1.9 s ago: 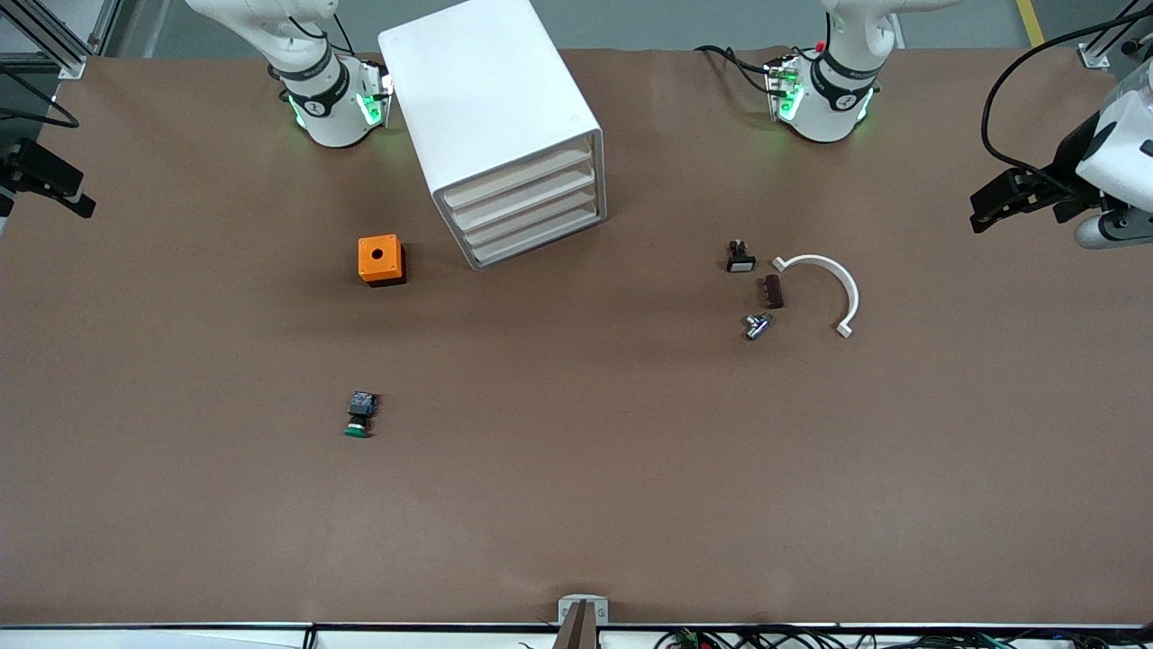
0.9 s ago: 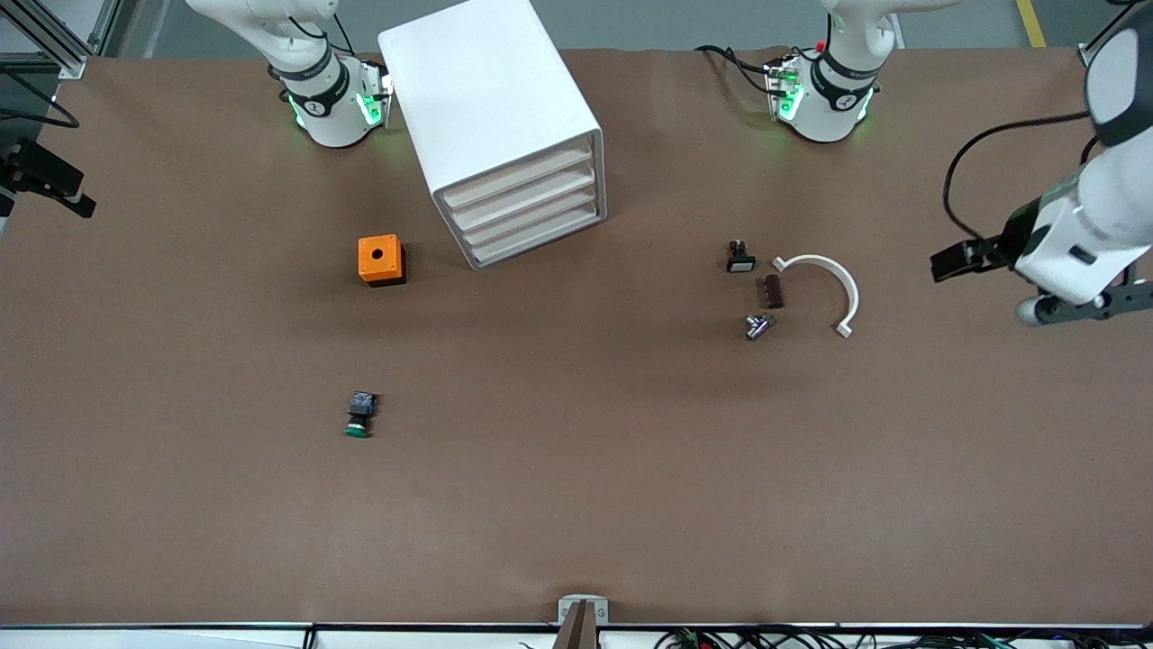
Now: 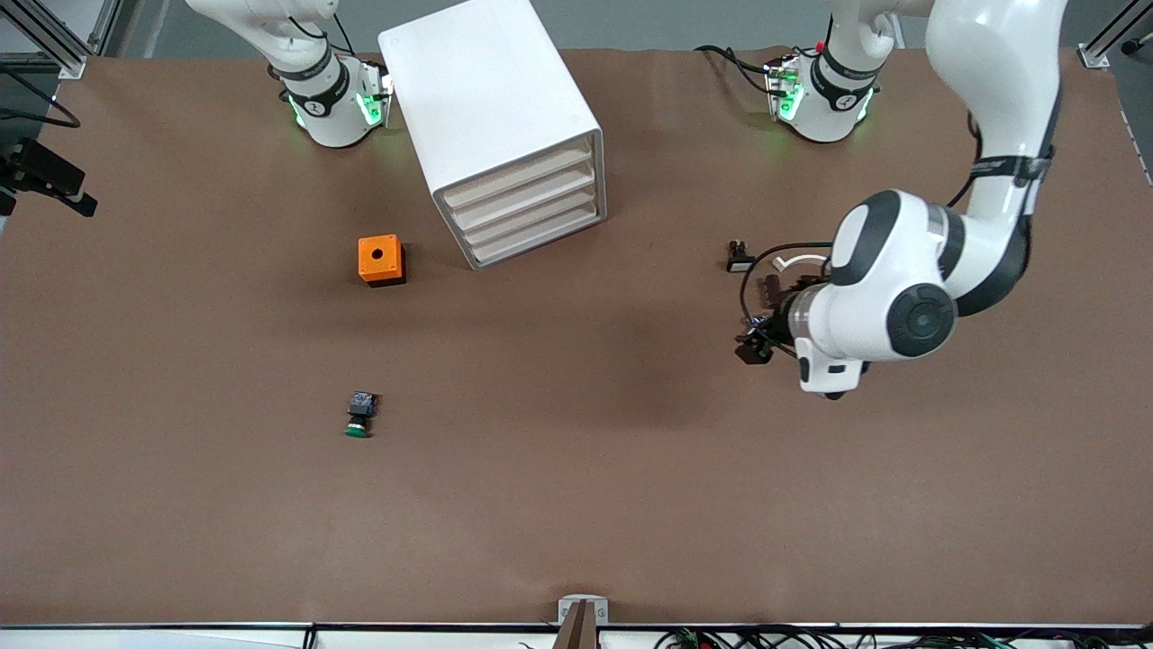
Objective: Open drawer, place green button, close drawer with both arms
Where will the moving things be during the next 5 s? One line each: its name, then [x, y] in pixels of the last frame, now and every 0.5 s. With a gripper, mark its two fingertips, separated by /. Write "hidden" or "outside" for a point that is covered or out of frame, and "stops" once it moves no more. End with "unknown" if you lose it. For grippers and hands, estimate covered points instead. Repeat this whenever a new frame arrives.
green push button: [360, 415] [360, 415] [360, 415] [360, 415] [360, 415] [360, 415] [360, 415] [360, 415] [360, 415] [365, 413] [398, 381]
white drawer: [510, 186] [510, 186] [510, 186] [510, 186] [510, 186] [510, 186] [513, 192] [523, 210] [540, 242] stops
robot's left gripper: [741, 340]/[777, 299] [669, 314]/[687, 266] [613, 279]/[619, 234] [576, 257]/[573, 223] [551, 236]/[544, 210] [543, 223]/[538, 206] [537, 213]/[535, 208] [551, 248]/[550, 242] [577, 291]/[576, 285] [594, 323]/[587, 295] [652, 376]/[640, 333]
robot's right gripper: [14, 209]/[91, 210] [11, 209]/[87, 210] [65, 278]/[132, 280] [172, 347]/[226, 353] [255, 384]/[305, 390] [319, 393]/[365, 400] [338, 389]/[383, 396] [340, 389]/[383, 397] [349, 393]/[378, 399] [359, 394]/[378, 398] [385, 368]/[404, 375]

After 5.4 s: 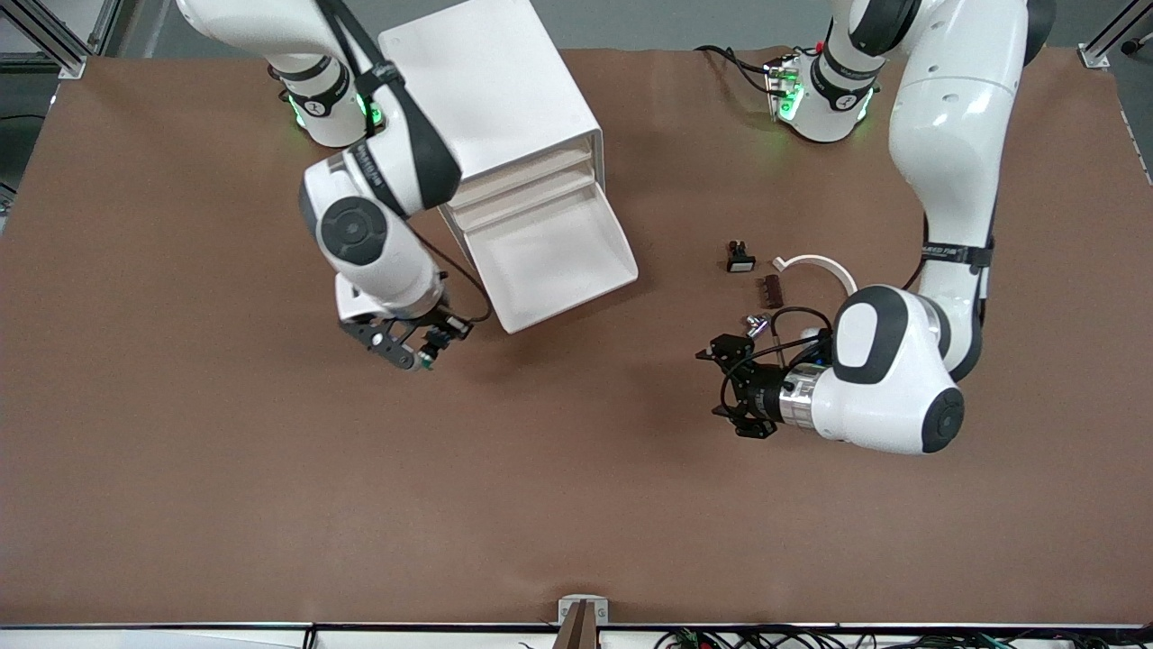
green push button: [429, 352] [501, 289] [536, 277] [558, 275] [562, 279] [562, 279] [562, 279] [562, 279] [551, 263] hidden hidden
white drawer: [544, 249] [544, 249] [544, 249] [544, 249] [544, 249] [544, 249] [544, 249] [544, 249] [533, 230] [525, 215] [518, 201]
robot's left gripper: [714, 407]/[699, 356] [762, 413]/[750, 354] [749, 396]/[766, 340] [751, 369]/[787, 324] [732, 334]/[776, 296] [662, 342]/[708, 311] [605, 352]/[649, 329] [570, 322]/[614, 305] [557, 301]/[601, 286] [527, 259]/[570, 245] [512, 236]/[554, 221]
robot's right gripper: [438, 320]/[457, 332] [510, 270]/[525, 286] [550, 250]/[563, 266] [572, 253]/[584, 269] [566, 246]/[591, 281] [501, 280]/[541, 312] [351, 312]/[407, 329] [191, 305]/[256, 304] [93, 279]/[161, 274] [36, 270]/[109, 269] [35, 260]/[106, 259]

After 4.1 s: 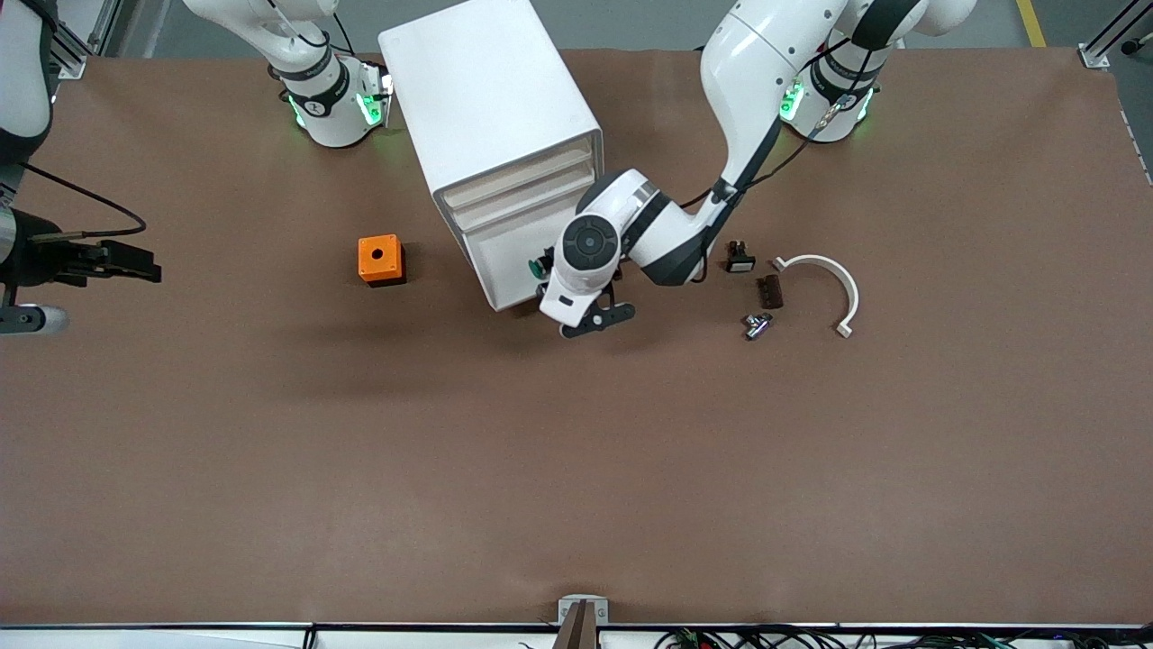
white drawer: [531, 227] [524, 213] [517, 199] [510, 186] stops
robot's left gripper: [554, 296]/[598, 282] [525, 255]/[568, 241] [512, 236]/[554, 220] [541, 286]/[582, 264] [659, 342]/[705, 313] [833, 347]/[889, 321] [903, 325]/[969, 304] [942, 304]/[1013, 285] [940, 308]/[1011, 290] [954, 308]/[1025, 290] [974, 259]/[1053, 253]
robot's right gripper: [88, 278]/[157, 274] [34, 269]/[107, 269] [31, 257]/[103, 255] [11, 224]/[87, 222] [34, 204]/[107, 201] stops

